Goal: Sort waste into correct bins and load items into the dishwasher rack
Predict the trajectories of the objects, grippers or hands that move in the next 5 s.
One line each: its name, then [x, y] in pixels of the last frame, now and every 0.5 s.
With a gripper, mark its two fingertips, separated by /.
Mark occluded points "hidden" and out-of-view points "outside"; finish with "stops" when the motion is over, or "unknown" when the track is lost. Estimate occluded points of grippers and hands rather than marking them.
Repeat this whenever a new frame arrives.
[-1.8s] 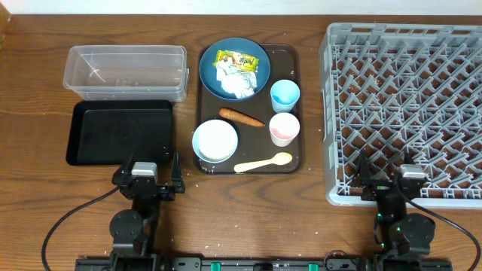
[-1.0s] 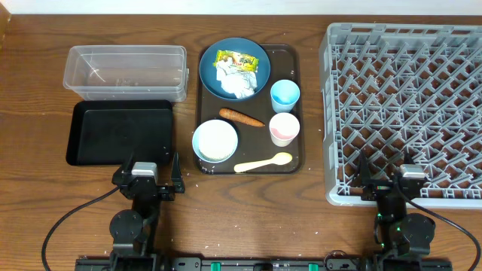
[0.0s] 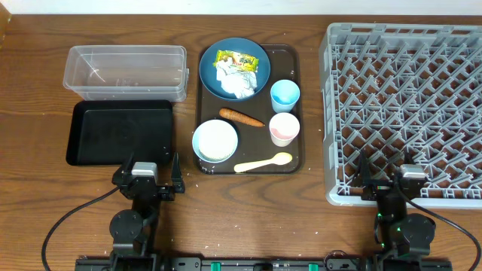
crumpled white napkin: [236, 79] [236, 79] [236, 79] [236, 79] [236, 79] [236, 79] [237, 79] [239, 80] [236, 71] [175, 60] [153, 70]
robot's left gripper: [135, 154]/[175, 155] [136, 150]/[176, 152] [139, 113]/[180, 117] [172, 52]/[212, 55] [214, 38]/[248, 36] [220, 64]/[252, 57] [217, 78]/[247, 69] [231, 73]/[232, 72] [230, 57]/[231, 57] [155, 40]/[156, 39] [127, 69]/[145, 51]
robot's right gripper: [362, 152]/[404, 154] [358, 149]/[401, 145] [359, 127]/[407, 116] [346, 112]/[385, 103] [335, 121]/[369, 110] [334, 125]/[367, 115] stops

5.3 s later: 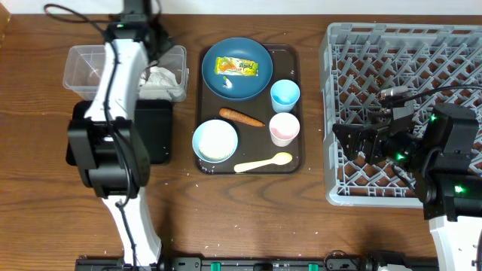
yellow snack wrapper: [236, 67] [236, 67] [238, 68] [242, 71] [244, 74] [243, 75] [243, 75] [243, 75] [245, 73] [236, 59] [178, 54]
robot's left gripper: [147, 57]/[169, 40] [217, 49]/[245, 39] [219, 67]/[245, 58] [231, 68]/[233, 68] [229, 63]/[229, 63] [217, 73]/[243, 65] [217, 74]/[246, 68] [217, 73]/[247, 70] [231, 71]/[231, 71] [223, 58]/[224, 58] [135, 57]/[135, 57]

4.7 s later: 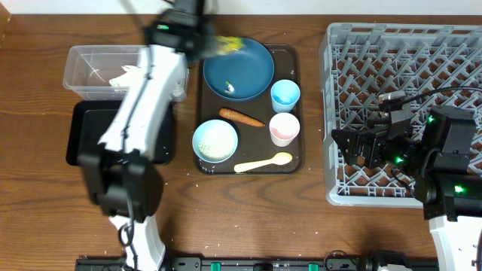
yellow snack wrapper: [222, 47] [149, 59] [156, 72] [158, 77] stops
light blue bowl: [215, 141] [215, 141] [215, 141] [215, 141] [215, 141] [213, 141] [210, 141] [204, 141] [185, 139] [159, 142] [139, 142]
white rice: [215, 146] [215, 146] [215, 146] [215, 146] [215, 146] [214, 146] [211, 147] [206, 146] [186, 144] [160, 147] [141, 147]
robot's left gripper: [188, 45]/[189, 45] [127, 65]/[130, 63] [129, 72]/[148, 65] [180, 90]/[201, 86] [228, 131]/[245, 130] [230, 138]/[238, 138] [231, 143]/[232, 143] [228, 147]/[229, 147] [204, 131]/[205, 131] [175, 131]/[175, 131] [156, 130]/[157, 130]
robot's right gripper: [333, 132]/[366, 123] [333, 131]/[366, 121] [333, 131]/[366, 121] [333, 130]/[366, 121] [333, 130]/[366, 121] [333, 130]/[366, 121] [333, 128]/[367, 118] [333, 127]/[367, 117] [335, 120]/[369, 109] [335, 116]/[370, 104] [335, 116]/[370, 104]

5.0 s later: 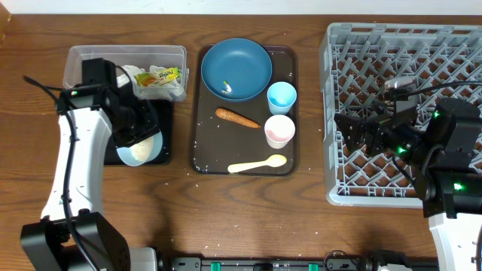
light blue bowl: [139, 142] [123, 142] [123, 126] [124, 114] [125, 109] [125, 109] [122, 106] [118, 102] [152, 96] [201, 125] [214, 135]
white rice: [141, 147] [125, 145] [123, 133] [123, 131] [126, 138] stops
robot's left gripper: [156, 130]/[157, 130] [139, 127]/[139, 127] [129, 109]/[129, 108] [124, 101]/[124, 101] [115, 97]/[115, 96] [116, 97]/[115, 97] [109, 90]/[109, 90] [106, 89]/[106, 88] [141, 82]/[141, 82] [227, 125]/[228, 125] [234, 138]/[237, 138]
robot's right gripper: [335, 116]/[370, 104] [335, 116]/[369, 105] [335, 118]/[369, 107] [335, 119]/[368, 108] [335, 119]/[368, 109] [335, 119]/[368, 109] [334, 121]/[368, 112] [334, 123]/[367, 113] stops

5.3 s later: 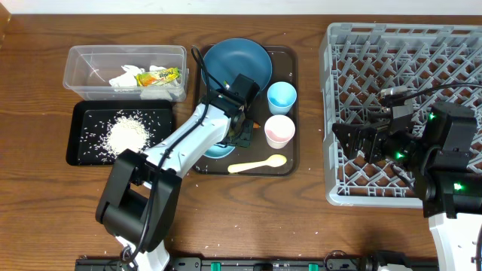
pink cup: [279, 131] [279, 131] [275, 132] [269, 107] [256, 81] [255, 77] [257, 79] [293, 63] [339, 60] [373, 78] [377, 104]
robot's left gripper: [226, 137]/[244, 139] [243, 114]/[266, 118] [259, 127]/[267, 129] [260, 110]/[260, 110] [244, 79]/[245, 79] [245, 80]/[246, 80] [252, 84]/[252, 84] [252, 87]/[254, 83] [245, 79]/[248, 75] [215, 100]/[225, 93] [194, 107]/[206, 101]
robot's right gripper: [333, 126]/[366, 117] [333, 126]/[366, 117] [333, 126]/[367, 117] [334, 121]/[367, 113] [310, 103]/[331, 76] [258, 104]/[268, 69] [254, 94]/[259, 72] [283, 79]/[287, 61] [344, 62]/[352, 58] [364, 87]/[383, 88] [377, 117]/[398, 121]

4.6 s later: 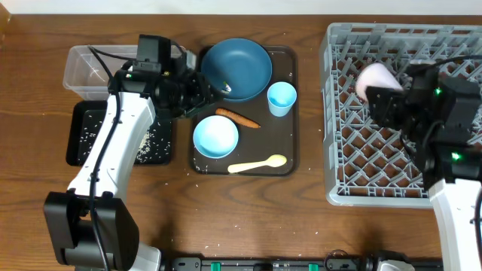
pink cup: [379, 83] [377, 110] [375, 126] stops
light blue cup: [282, 99] [282, 99] [282, 99] [282, 99] [282, 99] [279, 100] [278, 102] [269, 92] [256, 79] [256, 84] [258, 84]
robot's left gripper: [206, 104]/[217, 97] [193, 107]/[205, 101] [193, 107]/[205, 101] [224, 94]/[238, 93] [258, 88]/[277, 91] [260, 93]/[274, 95] [268, 99]/[268, 99] [250, 74]/[250, 74] [248, 81]/[248, 81] stops
robot's right gripper: [372, 92]/[392, 94] [376, 120]/[396, 124] [366, 125]/[390, 130] [364, 103]/[403, 112] [364, 106]/[404, 115] [364, 106]/[403, 115] [364, 106]/[403, 115] [328, 80]/[358, 76] [269, 99]/[280, 66] [257, 103]/[259, 77] [275, 90]/[279, 69]

